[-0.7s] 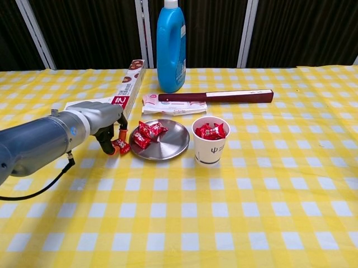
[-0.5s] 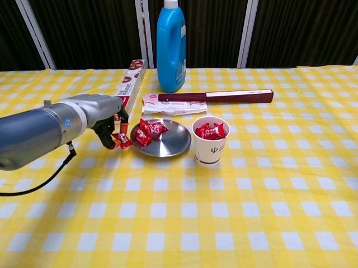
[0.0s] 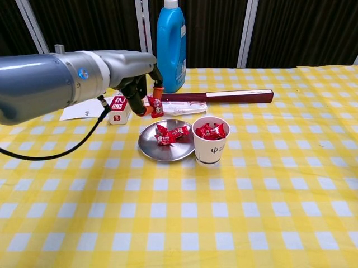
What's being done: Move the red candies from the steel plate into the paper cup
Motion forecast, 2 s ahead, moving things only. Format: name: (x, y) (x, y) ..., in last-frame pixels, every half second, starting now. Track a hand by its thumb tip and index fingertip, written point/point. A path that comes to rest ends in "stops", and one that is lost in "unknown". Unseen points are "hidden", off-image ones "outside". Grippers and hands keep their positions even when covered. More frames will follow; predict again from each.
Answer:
red wrapped candy: (156, 107) (186, 109) (194, 118) (201, 125) (201, 125)
five-fingered robot hand: (151, 109)/(157, 100) (182, 111)/(187, 102) (193, 108)/(200, 88) (185, 100)/(195, 66) (120, 76)/(134, 20)

